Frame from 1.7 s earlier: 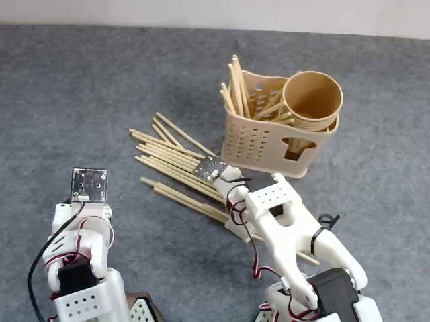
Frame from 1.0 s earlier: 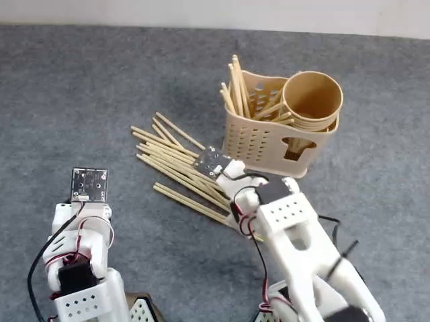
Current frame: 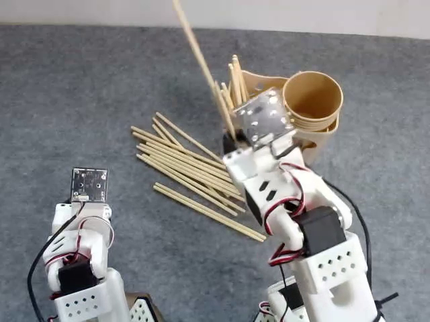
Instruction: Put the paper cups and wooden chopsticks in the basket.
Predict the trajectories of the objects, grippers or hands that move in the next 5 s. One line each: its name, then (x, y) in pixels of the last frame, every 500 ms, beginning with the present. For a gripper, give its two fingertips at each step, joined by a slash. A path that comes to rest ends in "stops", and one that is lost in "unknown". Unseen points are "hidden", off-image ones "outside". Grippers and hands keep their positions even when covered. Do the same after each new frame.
wooden chopstick: (209, 78) (254, 40) (277, 28) (266, 52) (257, 92) (255, 101) stops
wooden chopstick: (242, 153) (260, 89) (271, 62) (265, 92) (269, 103) stops
right gripper: (227, 135)/(236, 131) (253, 64)/(265, 64) (270, 34)/(282, 36) (261, 75)/(270, 76) (259, 85)/(275, 82) (250, 90)/(268, 85) (228, 134)/(246, 126) (212, 173)/(229, 163) (206, 191)/(224, 179) (202, 205)/(219, 192) (200, 215)/(215, 202)

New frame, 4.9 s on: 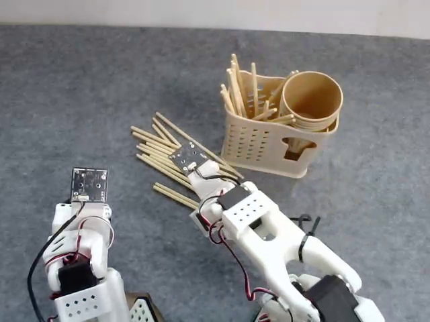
wooden chopstick: (208, 214) (210, 219) (212, 224) (206, 211) (199, 187) (211, 163) (253, 139) (294, 115) (287, 92) (279, 69) (262, 91)
left gripper: (85, 209)/(91, 209) (85, 209)/(91, 209) (85, 209)/(91, 209) (84, 209)/(91, 209) (84, 208)/(91, 208) (88, 208)/(95, 208) (91, 208)/(98, 208) stops
right gripper: (200, 215)/(216, 201) (200, 216)/(211, 206) (200, 217)/(206, 211) (199, 210)/(204, 205) (199, 195)/(205, 191) (208, 170)/(214, 168) (241, 145)/(249, 144) (275, 121)/(283, 121) (274, 96)/(282, 97) (273, 71)/(280, 73) (249, 107)/(260, 104)

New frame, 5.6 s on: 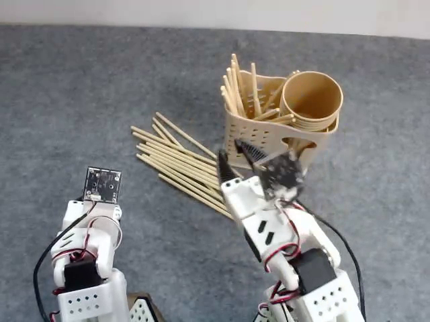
wooden chopstick: (211, 205) (211, 206) (210, 206) (210, 207) (207, 206) (199, 197) (191, 180) (202, 152) (231, 118) (285, 95) (302, 57)
right gripper: (221, 150)/(236, 140) (210, 167)/(225, 155) (199, 183)/(214, 171) (188, 199)/(202, 186) (189, 195)/(193, 189) (184, 185)/(189, 181) (180, 166)/(186, 163) (197, 141)/(204, 140) (227, 114)/(236, 114) (281, 91)/(290, 94) (298, 54)/(307, 57)

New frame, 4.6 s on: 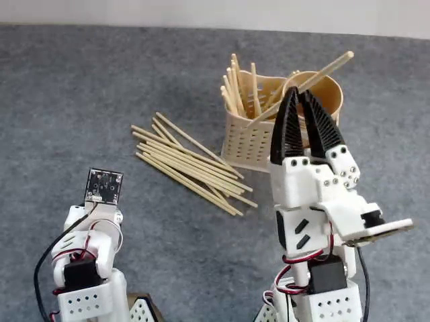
wooden chopstick: (298, 91) (304, 49) (283, 43) (255, 83) (242, 111) stops
right gripper: (294, 87)/(302, 90) (299, 46)/(308, 48) (280, 36)/(288, 38) (250, 43)/(262, 41) (205, 88)/(219, 81) (179, 143)/(193, 134) (175, 173)/(190, 162) (175, 181)/(188, 170) (174, 183)/(185, 173) (174, 185)/(182, 177) (175, 183)/(182, 175)

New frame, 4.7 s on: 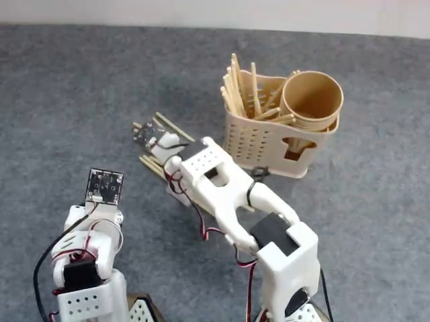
wooden chopstick: (186, 192) (184, 183) (181, 175) (180, 162) (184, 132) (195, 113) (241, 72) (253, 69) (253, 77) (249, 89) (244, 101)
wooden chopstick: (190, 190) (188, 181) (185, 173) (184, 161) (188, 131) (200, 113) (246, 72) (257, 69) (257, 79) (252, 95) (248, 111)
right gripper: (174, 186)/(181, 178) (175, 181)/(182, 173) (176, 176)/(184, 168) (178, 166)/(187, 159) (181, 137)/(193, 131) (192, 119)/(206, 115) (234, 75)/(250, 73) (246, 67)/(262, 66) (248, 70)/(265, 69) (250, 77)/(267, 74) (251, 83)/(268, 78)

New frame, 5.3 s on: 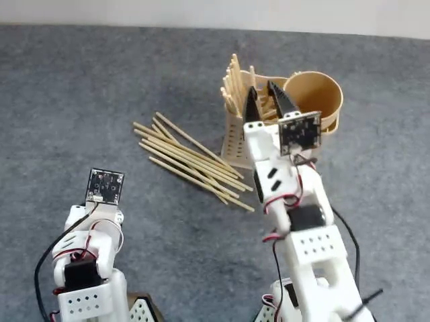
wooden chopstick: (192, 166) (192, 166) (192, 166) (192, 166) (192, 166) (191, 164) (189, 163) (188, 161) (188, 143) (209, 111) (268, 66)
right gripper: (252, 87)/(269, 81) (235, 116)/(252, 107) (197, 157)/(213, 146) (182, 169)/(197, 157) (177, 170)/(190, 159) (178, 168)/(189, 159) (180, 166)/(189, 158) (183, 163)/(189, 157) (187, 149)/(193, 145) (208, 122)/(215, 119) (261, 75)/(269, 73)

